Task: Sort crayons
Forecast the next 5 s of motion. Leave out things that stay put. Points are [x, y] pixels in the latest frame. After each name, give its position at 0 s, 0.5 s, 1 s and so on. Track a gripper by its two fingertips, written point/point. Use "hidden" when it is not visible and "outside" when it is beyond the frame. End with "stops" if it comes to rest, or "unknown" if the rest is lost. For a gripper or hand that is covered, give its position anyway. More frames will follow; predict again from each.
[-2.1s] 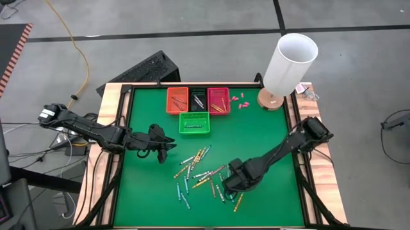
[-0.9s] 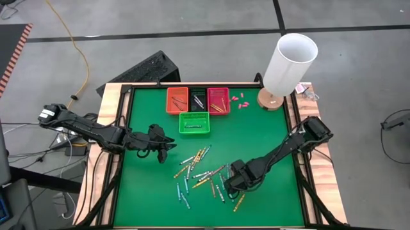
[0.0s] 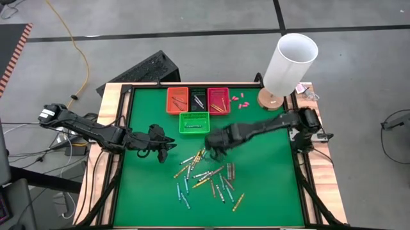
robot's left gripper: [175, 141]/[177, 145] [175, 141]/[177, 144] [175, 141]/[177, 144] [175, 141]/[177, 144] [175, 141]/[177, 144] [175, 139]/[177, 143] [175, 137]/[177, 141] [175, 130]/[178, 134] stops
robot's right gripper: [222, 142]/[222, 142] [189, 100]/[189, 100] [181, 96]/[181, 96] [184, 93]/[184, 92] [183, 96]/[185, 93] [208, 115]/[210, 112] [224, 154]/[226, 150] [235, 165]/[238, 162] [216, 163]/[216, 159] [216, 171]/[215, 167] [218, 173]/[217, 169]

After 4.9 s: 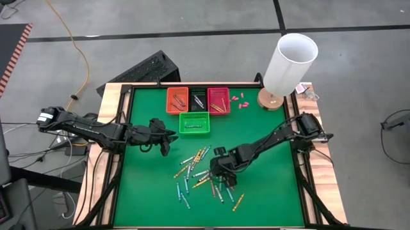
red crayon: hidden hidden hidden [191, 113] [177, 98] [178, 100] stops
white crayon: [206, 176] [205, 173] [197, 171] stops
robot's left gripper: [176, 133]/[178, 137] [176, 133]/[178, 137] [173, 131]/[175, 135] [170, 127]/[172, 131] [168, 128]/[170, 132] [168, 128]/[170, 132] stops
robot's right gripper: [218, 173]/[217, 170] [217, 168]/[217, 168] [211, 149]/[211, 149] [188, 111]/[188, 111] [178, 98]/[179, 98] [178, 97]/[179, 95] [189, 120]/[189, 116] [231, 154]/[234, 151] [237, 170]/[240, 168] stops

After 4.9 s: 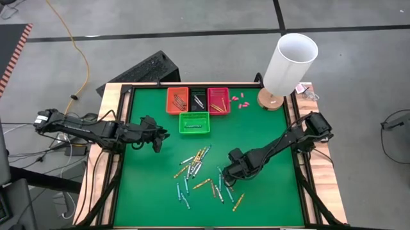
red crayon: hidden hidden hidden [185, 103] [179, 95] [177, 99] stops
robot's right gripper: [235, 170]/[238, 168] [236, 168]/[236, 168] [212, 134]/[212, 134] [184, 102]/[184, 102] [180, 90]/[180, 90] [178, 95]/[180, 93] [197, 125]/[199, 123] [226, 171]/[228, 168] [228, 169]/[231, 166] [228, 169]/[232, 166] [224, 172]/[227, 168]

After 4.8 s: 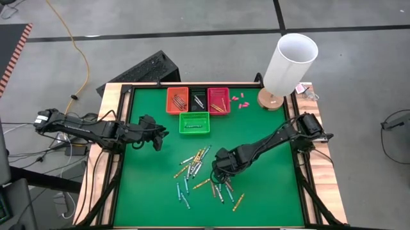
red crayon: [227, 174] [227, 174] hidden hidden hidden [179, 108] [174, 94] [177, 92] [180, 98] [181, 101] [181, 101]
robot's right gripper: [224, 171]/[228, 167] [224, 172]/[227, 169] [226, 168]/[226, 168] [218, 158]/[218, 158] [196, 137]/[196, 137] [177, 104]/[177, 104] [172, 94]/[172, 94] [178, 89]/[178, 88] [181, 89]/[183, 87] [181, 92]/[182, 90] [211, 136]/[212, 134]

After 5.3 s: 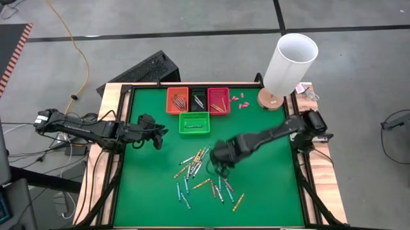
robot's right gripper: [226, 161]/[227, 159] [232, 179]/[236, 175] [227, 178]/[232, 172] [228, 180]/[232, 174] [228, 176]/[231, 170] [227, 184]/[231, 178] [230, 189]/[233, 183] [231, 187]/[234, 181] [233, 184]/[234, 181] [233, 184]/[233, 184] [224, 168]/[224, 168]

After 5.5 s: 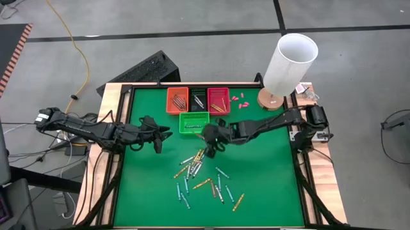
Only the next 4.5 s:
red crayon: [201, 137] [190, 102] [181, 91] [178, 94] [177, 99] stops
robot's right gripper: [203, 137]/[203, 137] [190, 99]/[190, 99] [182, 91]/[182, 91] [180, 98]/[180, 98] [182, 100]/[184, 97] [219, 126]/[222, 122] [225, 170]/[227, 167] [222, 176]/[223, 172] [224, 180]/[226, 175] [226, 178]/[227, 174]

